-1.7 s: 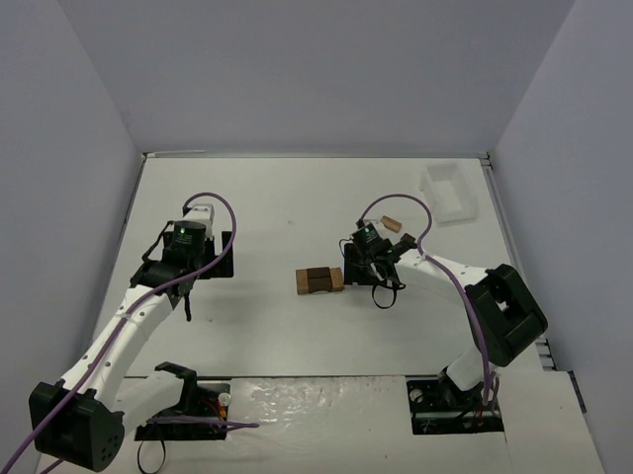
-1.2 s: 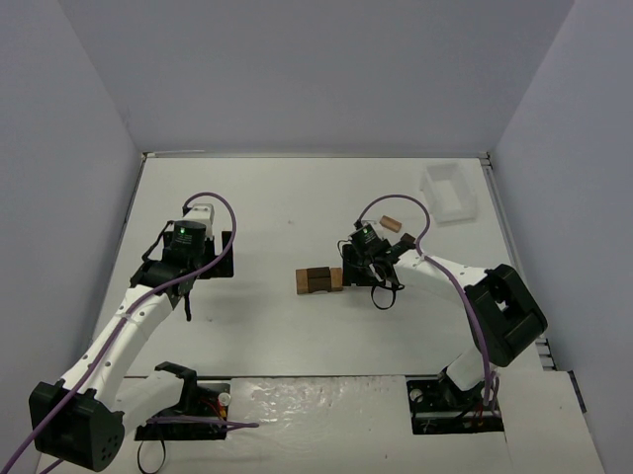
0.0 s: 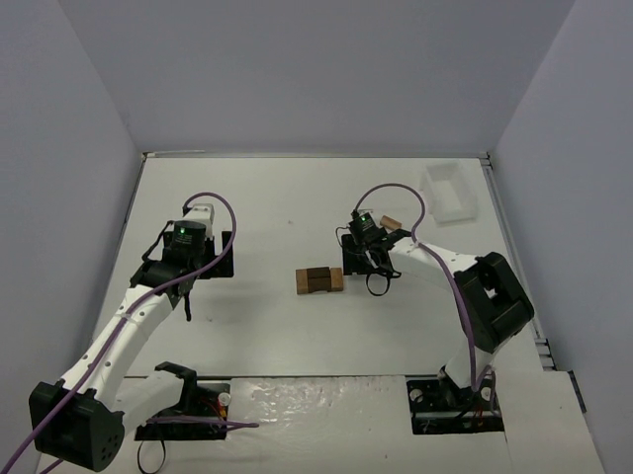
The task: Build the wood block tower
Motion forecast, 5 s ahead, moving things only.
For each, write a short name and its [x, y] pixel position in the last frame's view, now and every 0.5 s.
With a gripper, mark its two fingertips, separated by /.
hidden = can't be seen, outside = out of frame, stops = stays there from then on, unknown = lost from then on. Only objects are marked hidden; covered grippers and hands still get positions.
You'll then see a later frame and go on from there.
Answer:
dark brown rectangular wood block: hidden hidden hidden hidden [378, 240] [378, 240] [378, 240] [367, 242] [334, 231] [316, 226] [316, 228]
robot's left gripper: [189, 262]/[227, 262] [189, 262]/[227, 262] [189, 262]/[227, 262] [189, 262]/[227, 262] [189, 263]/[228, 263] [191, 263]/[229, 263] [197, 264]/[234, 264] [213, 264]/[248, 259] [243, 239]/[272, 231] [282, 223]/[302, 221] [300, 220]/[317, 220]
robot's right gripper: [348, 271]/[367, 270] [346, 269]/[364, 267] [344, 270]/[362, 268] [344, 268]/[362, 266] [368, 236]/[387, 237] [377, 233]/[394, 232] [375, 242]/[388, 239] [374, 240]/[383, 238] [324, 230]/[332, 227] [315, 230]/[322, 227] [316, 231]/[323, 228]

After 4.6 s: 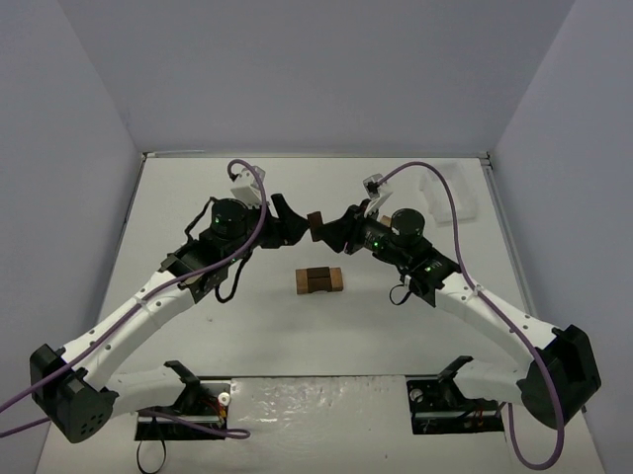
dark brown rectangular wood block: [315, 226] [316, 228] [316, 229] [308, 228] [317, 239] [319, 246] [321, 252] [323, 259] [325, 261] [327, 264] [329, 267]
robot's left gripper: [289, 223]/[308, 222] [302, 220]/[317, 219] [314, 221]/[319, 221] [307, 219]/[312, 220] [325, 229]/[329, 233] [323, 253]/[324, 257] [328, 260]/[329, 264] [330, 260]/[331, 264] [332, 262]/[333, 267] [336, 266]/[336, 270] [337, 267]/[338, 271]
robot's right gripper: [316, 229]/[323, 225] [316, 231]/[323, 228] [316, 232]/[323, 228] [325, 243]/[346, 234] [381, 249]/[410, 247] [396, 253]/[426, 252] [398, 253]/[428, 252] [399, 253]/[429, 253] [401, 256]/[431, 256] [406, 259]/[438, 261] [408, 267]/[441, 271]

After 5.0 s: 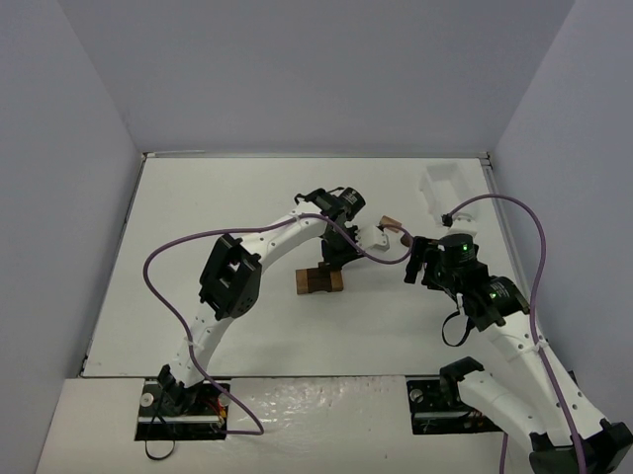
robot's left gripper: [337, 267]/[338, 271] [336, 266]/[336, 270] [337, 267]/[337, 271] [335, 269]/[335, 273] [335, 269]/[336, 273] [335, 269]/[336, 273] [336, 269]/[337, 273] [336, 268]/[337, 273] [336, 267]/[337, 275] [342, 251]/[345, 268] [318, 216]/[331, 233]

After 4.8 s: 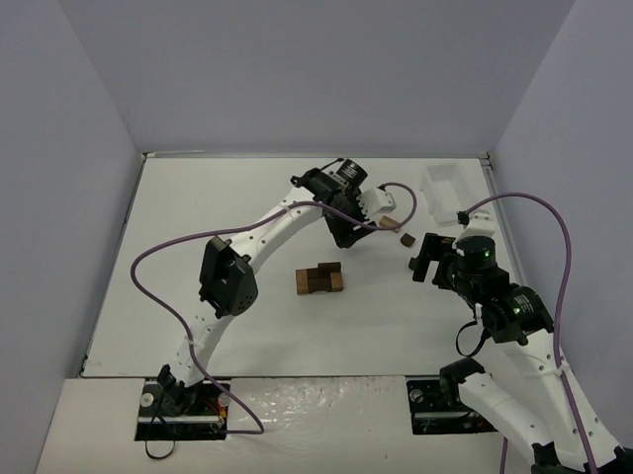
light brown rectangular wood block: [391, 224] [391, 224] [391, 224] hidden hidden hidden hidden [330, 220] [325, 222] [320, 225] [313, 229]
robot's left gripper: [340, 228]/[348, 247] [253, 197]/[276, 204] [213, 231]/[245, 236] [212, 249]/[244, 254] [213, 250]/[245, 255] [217, 250]/[248, 254] [245, 209]/[271, 210] [300, 215]/[320, 216] [312, 221]/[327, 221] [324, 226]/[329, 226] [314, 228]/[319, 230]
robot's right gripper: [415, 261]/[452, 265] [395, 247]/[431, 249] [381, 219]/[413, 227] [379, 220]/[406, 232] [381, 219]/[404, 229] [381, 225]/[399, 230] [336, 220]/[357, 212] [318, 227]/[335, 209] [313, 232]/[330, 212] [313, 234]/[330, 214] [314, 246]/[339, 217]

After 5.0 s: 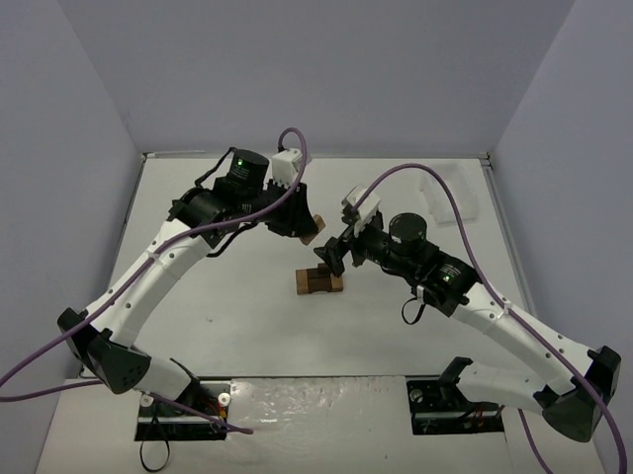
light brown rectangular wood block: [313, 229] [294, 252] [298, 267] [302, 267] stops
robot's left gripper: [312, 228]/[317, 230] [292, 252]/[294, 257] [297, 263]/[297, 268] [306, 262]/[307, 266] stops
robot's right gripper: [315, 248]/[341, 218] [362, 247]/[400, 233] [406, 242]/[446, 247] [413, 248]/[451, 254] [411, 245]/[448, 251] [409, 246]/[446, 251] [407, 246]/[444, 251] [407, 246]/[444, 251] [405, 246]/[442, 249] stops

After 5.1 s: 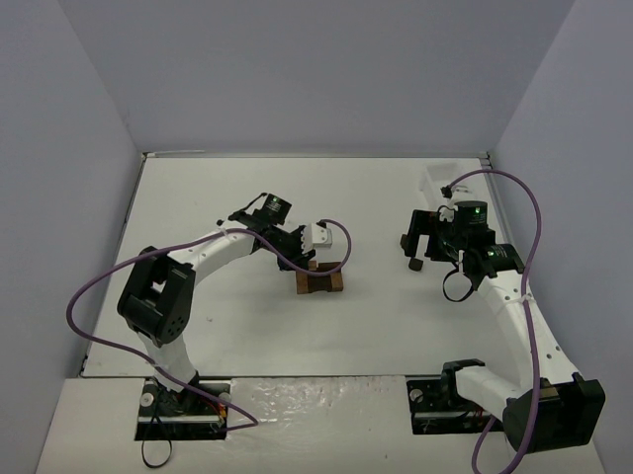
robot's left gripper: [307, 265]/[308, 269] [306, 268]/[307, 272] [308, 265]/[309, 269] [309, 266]/[309, 270] [309, 265]/[309, 271] [308, 263]/[309, 269] [310, 262]/[310, 270] [304, 232]/[310, 257] [261, 220]/[288, 239] [238, 251]/[269, 263] [241, 258]/[271, 270]
robot's right gripper: [404, 244]/[440, 247] [403, 245]/[440, 247] [403, 245]/[439, 247] [402, 245]/[438, 247] [402, 246]/[437, 248] [401, 246]/[437, 248] [401, 246]/[436, 248] [409, 244]/[445, 250] [408, 250]/[436, 260] [408, 256]/[434, 266] [407, 262]/[428, 269]

